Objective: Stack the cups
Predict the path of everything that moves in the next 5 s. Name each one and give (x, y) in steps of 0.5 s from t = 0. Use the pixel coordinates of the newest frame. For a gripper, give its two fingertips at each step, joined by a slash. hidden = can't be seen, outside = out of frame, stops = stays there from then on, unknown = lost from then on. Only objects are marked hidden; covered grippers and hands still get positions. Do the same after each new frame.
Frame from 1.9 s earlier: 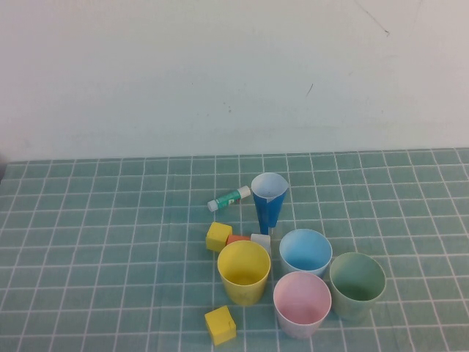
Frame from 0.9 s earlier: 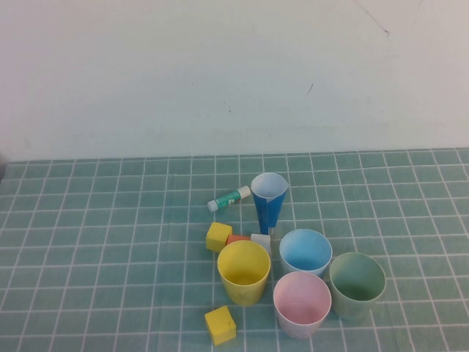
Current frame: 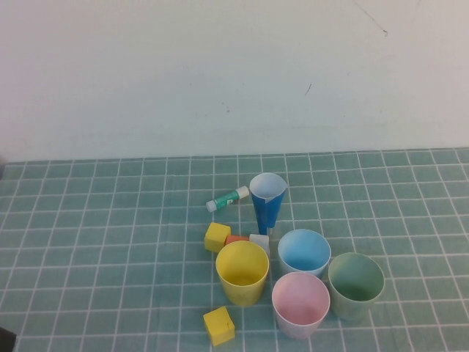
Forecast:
yellow cup: (244, 272) (244, 272) (244, 272) (244, 272) (244, 272) (244, 272) (252, 248) (276, 256) (306, 296) (303, 296) (300, 296)
robot's left gripper: (0, 340)/(0, 340) (25, 265)/(25, 265) (92, 234)/(92, 234) (192, 236)/(193, 236) (209, 246)/(239, 259) (221, 256)/(242, 265) (229, 231)/(229, 231) (283, 261)/(283, 261) (291, 275)/(292, 275) (281, 243)/(290, 250) (207, 228)/(207, 228)

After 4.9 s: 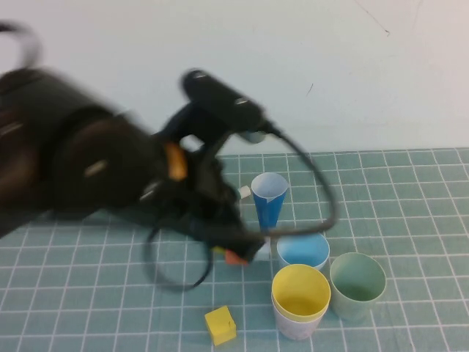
light blue cup: (303, 257) (303, 257) (303, 257) (303, 257) (303, 257) (304, 257) (305, 256) (313, 252) (352, 234) (370, 234) (361, 260)
robot's left gripper: (234, 213)/(234, 213) (97, 280)/(97, 280) (66, 284)/(66, 284) (62, 291)/(63, 291) (54, 298)/(55, 298) (52, 296)/(53, 296) (38, 300)/(38, 300) (31, 296)/(31, 296) (30, 295)/(30, 295) (30, 295)/(30, 295) (35, 301)/(35, 301)
robot's right gripper: outside (446, 253)/(447, 252) (387, 277)/(406, 257) (367, 275)/(372, 270) (387, 176)/(388, 176) (332, 222)/(343, 210) (313, 240)/(324, 227) (312, 243)/(314, 240) (335, 174)/(336, 173) (386, 240)/(387, 239) (379, 240)/(380, 239)

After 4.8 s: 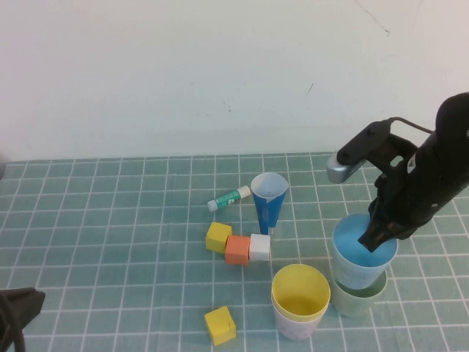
light blue cup: (363, 252) (359, 273) (365, 280) (385, 244) (349, 251) (316, 269) (313, 270) (307, 277) (302, 285) stops
green cup: (358, 283) (358, 283) (363, 288) (380, 251) (343, 258) (311, 277) (310, 276) (305, 284) (301, 291) stops
robot's left gripper: (32, 298)/(32, 298) (36, 302)/(36, 302) (36, 302)/(36, 302) (38, 304)/(38, 304) (38, 304)/(38, 304) (38, 304)/(38, 304) (38, 304)/(38, 304) (30, 331)/(30, 331) (28, 335)/(28, 335) stops
robot's right gripper: (375, 236)/(376, 235) (377, 251)/(387, 241) (369, 286)/(387, 272) (393, 248)/(395, 246) (345, 241)/(347, 239) (322, 262)/(323, 260) (317, 265)/(329, 247) (383, 214)/(384, 213) outside outside outside

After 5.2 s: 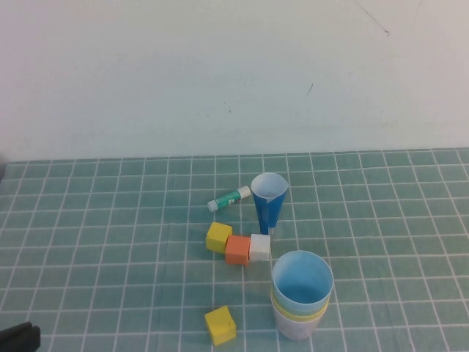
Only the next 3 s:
robot's left gripper: (29, 336)/(29, 336) (21, 333)/(21, 333) outside outside outside outside outside

